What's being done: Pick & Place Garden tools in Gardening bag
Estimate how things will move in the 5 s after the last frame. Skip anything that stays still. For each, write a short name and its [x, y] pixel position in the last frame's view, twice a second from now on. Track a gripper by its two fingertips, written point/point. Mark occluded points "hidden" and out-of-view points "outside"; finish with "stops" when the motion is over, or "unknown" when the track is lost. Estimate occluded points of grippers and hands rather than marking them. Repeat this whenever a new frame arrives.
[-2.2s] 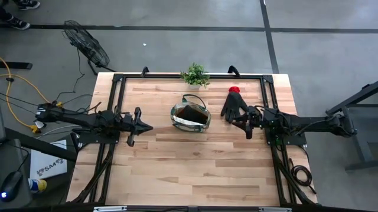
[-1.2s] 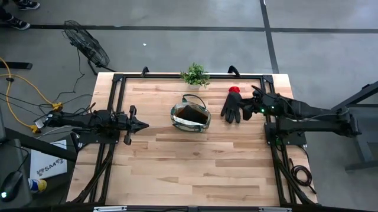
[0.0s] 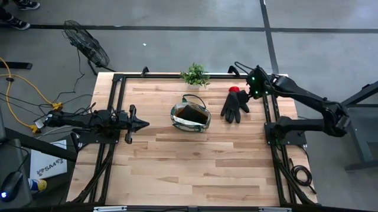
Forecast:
black glove with red cuff: [234, 105] [234, 105] [234, 105] [234, 105] [234, 105] [234, 105] [234, 105] [233, 109] [232, 108] [227, 100] [219, 90]
robot's right gripper: [239, 97]/[248, 94] [239, 98]/[247, 93] [233, 100]/[237, 91] [233, 102]/[236, 91] [232, 108]/[234, 95] [231, 110]/[234, 100] [232, 110]/[234, 106] [233, 109]/[233, 109] [233, 107]/[233, 107] [233, 100]/[233, 100] [224, 90]/[224, 90]

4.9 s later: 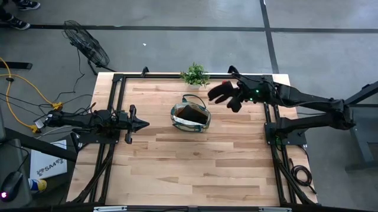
black glove with red cuff: [222, 92] [207, 94] [193, 104] [189, 109] [189, 111] [189, 112] [191, 112] [192, 112] stops
robot's right gripper: [228, 92]/[228, 92] [215, 89]/[215, 89] [196, 101]/[196, 101] [192, 107]/[193, 107] [193, 111]/[194, 111] [191, 117]/[191, 117] [193, 115]/[193, 115] [193, 115]/[194, 115] [192, 115]/[194, 114] [191, 117]/[194, 113] [193, 113]/[197, 108]

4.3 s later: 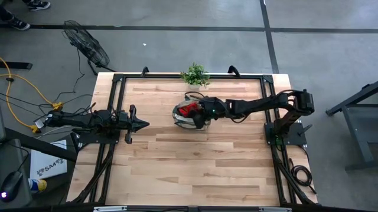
robot's right gripper: [191, 117]/[194, 113] [192, 116]/[196, 112] [195, 113]/[198, 108] [194, 115]/[198, 107] [198, 114]/[201, 106] [200, 107]/[203, 103] [200, 103]/[200, 103] [198, 106]/[198, 106] [195, 114]/[195, 114] [194, 114]/[194, 114] [194, 106]/[195, 106]

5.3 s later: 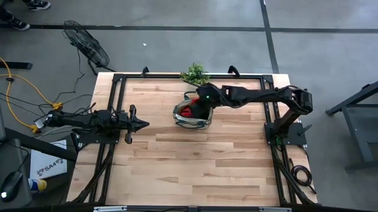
robot's right gripper: [193, 104]/[193, 104] [190, 118]/[190, 118] [190, 122]/[190, 121] [189, 117]/[189, 117] [191, 111]/[191, 111] [190, 120]/[190, 120] [189, 120]/[189, 120] [189, 116]/[189, 116] [190, 110]/[190, 110] [197, 100]/[198, 100] [199, 106]/[199, 105]

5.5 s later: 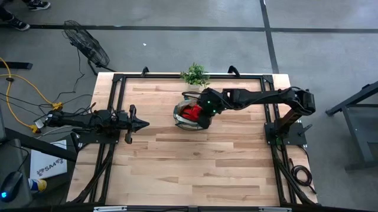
robot's right gripper: [197, 115]/[197, 115] [198, 115]/[198, 115] [196, 111]/[196, 111] [191, 112]/[191, 112] [192, 111]/[192, 111] [192, 107]/[192, 107] [191, 102]/[191, 102] [191, 109]/[191, 109] [197, 125]/[197, 119] [197, 130]/[196, 122] [197, 123]/[197, 116]

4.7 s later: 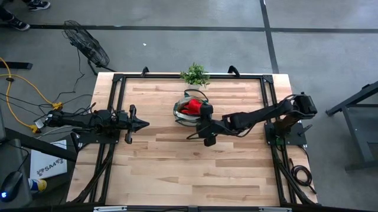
black glove with red cuff: [191, 108] [191, 108] [192, 108] [193, 110] [195, 117] [195, 123] [196, 124] stops
gardening bag with green handles: [193, 111] [193, 111] [193, 111] [193, 112] [194, 121] [195, 126] stops
robot's right gripper: [197, 128]/[196, 120] [197, 122]/[197, 116] [197, 119]/[197, 116] [196, 120]/[196, 120] [195, 127]/[195, 126] [200, 137]/[200, 137] [200, 137]/[200, 136] [196, 138]/[195, 134] [200, 126]/[200, 123] [209, 127]/[209, 127] [201, 131]/[201, 131]

